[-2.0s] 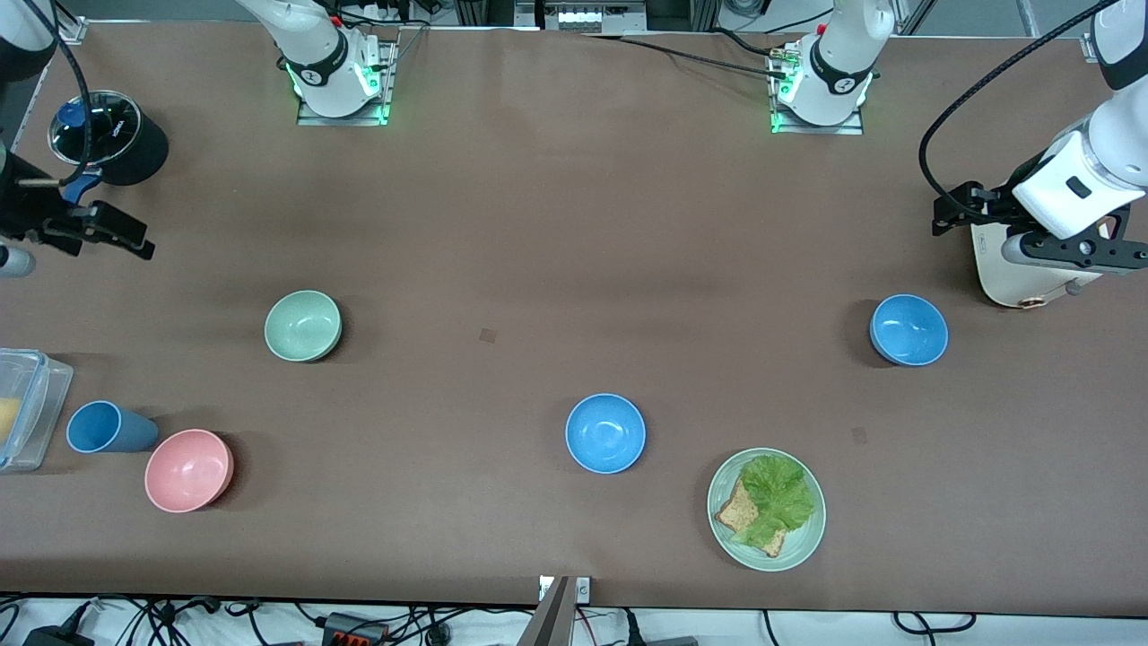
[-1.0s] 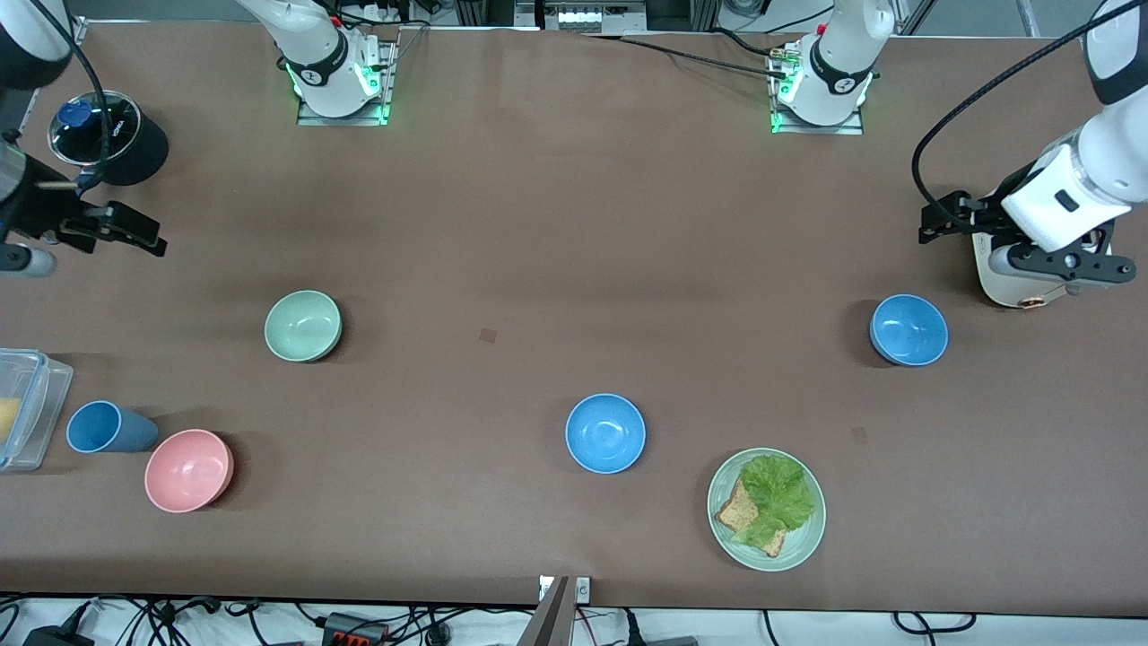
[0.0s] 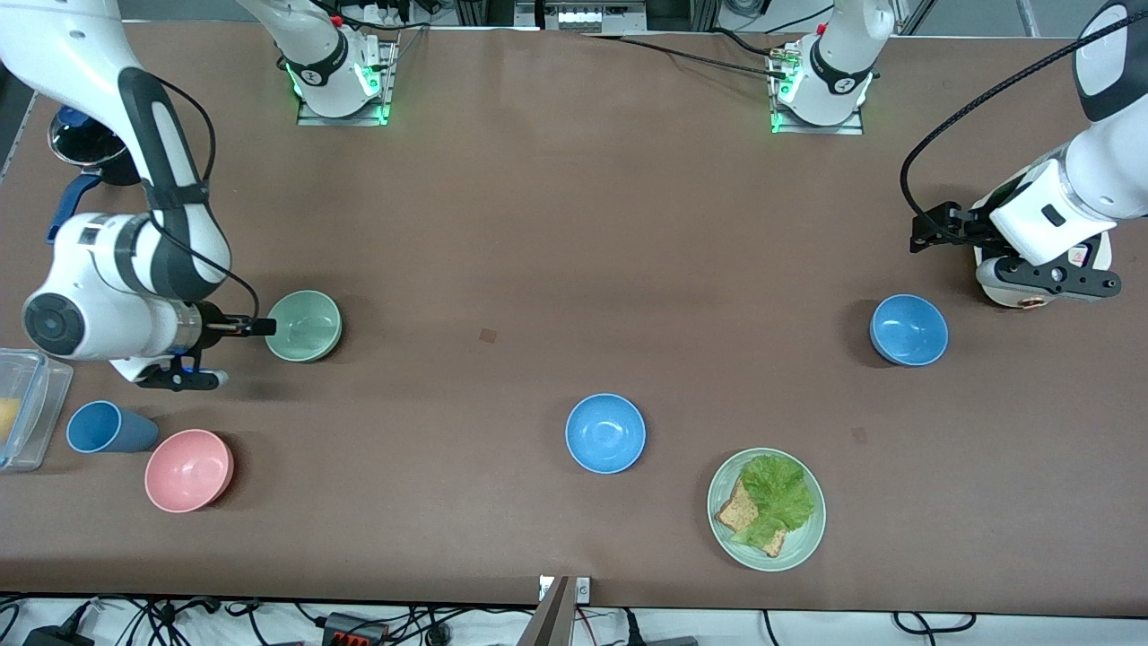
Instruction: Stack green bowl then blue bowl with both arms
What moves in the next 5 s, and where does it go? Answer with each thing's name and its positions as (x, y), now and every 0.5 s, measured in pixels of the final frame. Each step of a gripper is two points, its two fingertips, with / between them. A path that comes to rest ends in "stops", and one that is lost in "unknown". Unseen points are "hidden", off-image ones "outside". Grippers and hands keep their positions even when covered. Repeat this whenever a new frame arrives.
green bowl: (303, 327) (304, 327) (307, 327) (361, 323) (495, 293) (560, 286) (584, 284) stops
robot's left gripper: (914, 246)/(979, 256) (914, 246)/(979, 256) (914, 247)/(979, 257) (913, 247)/(978, 257) (913, 247)/(978, 257) (908, 255)/(971, 265) (882, 296)/(939, 303) (900, 323)/(952, 335) (912, 334)/(958, 349) (911, 339)/(954, 356) (926, 335)/(961, 352)
robot's right gripper: (223, 324)/(271, 326) (249, 330)/(284, 329) (276, 329)/(278, 329) (329, 330)/(331, 330) (456, 302)/(458, 302) (534, 291)/(536, 291) (545, 289)/(552, 289) (496, 304)/(540, 304) (334, 347)/(389, 358) (234, 341)/(293, 354) (84, 322)/(154, 327)

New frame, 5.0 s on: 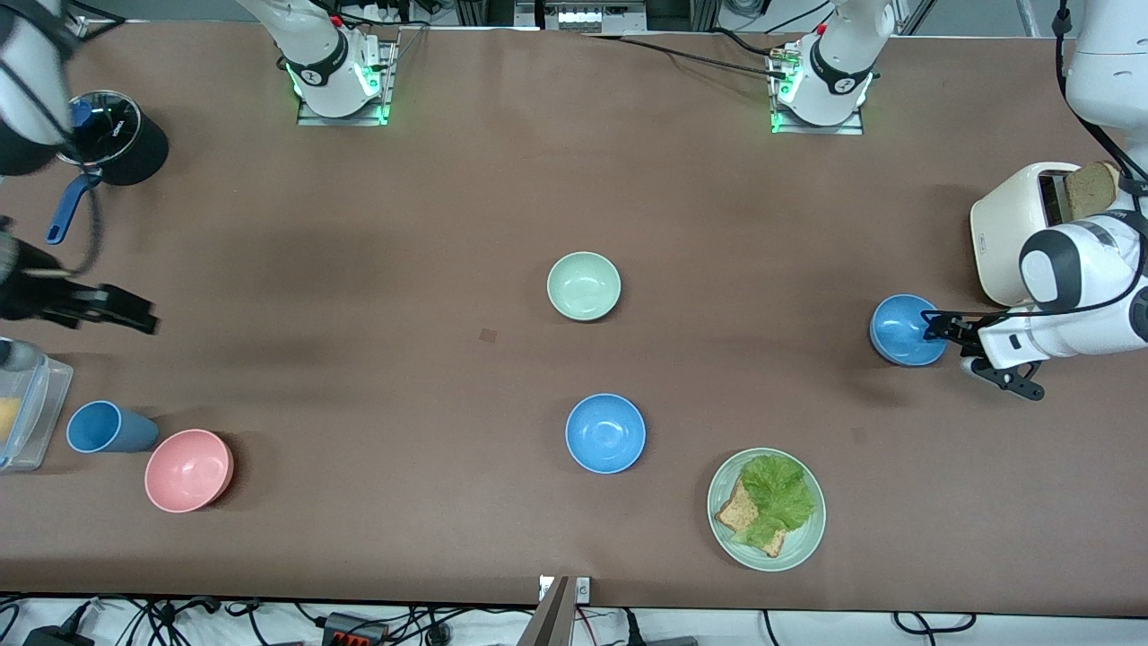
blue bowl: (908, 330) (908, 330) (906, 327) (886, 316) (781, 312) (675, 307) (611, 302) (601, 295) (592, 287) stops
robot's left gripper: (926, 335)/(961, 352) (929, 338)/(949, 348) (934, 342)/(936, 343) (914, 332)/(916, 333) (845, 323)/(847, 324) (689, 308)/(691, 308) (639, 295)/(641, 294) (624, 282)/(626, 281) (623, 276)/(625, 275) (614, 270)/(616, 269) (613, 272)/(621, 268)
robot's right gripper: (84, 322)/(154, 327) (36, 302)/(108, 304) (60, 271)/(130, 273) (70, 244)/(139, 246) (73, 244)/(142, 246) stops

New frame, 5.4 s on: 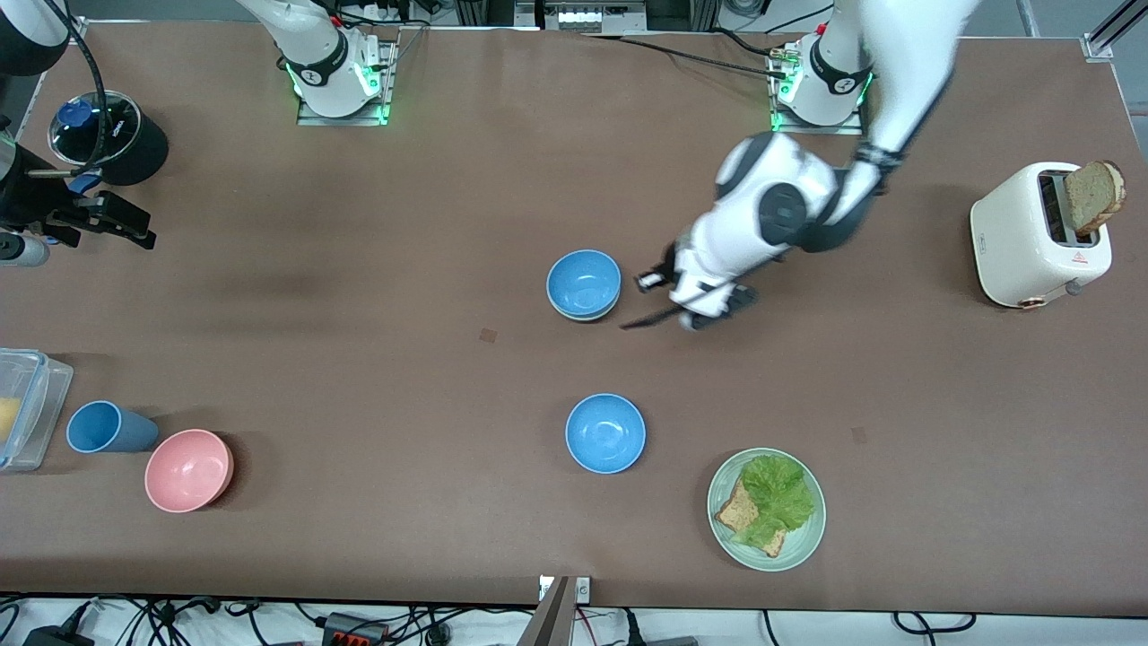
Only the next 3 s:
robot's left gripper: (643, 283)/(653, 279) (753, 317)/(768, 315) (855, 339)/(881, 342) (904, 328)/(970, 332) (943, 265)/(1015, 261) (933, 248)/(1001, 243) (921, 238)/(990, 235)

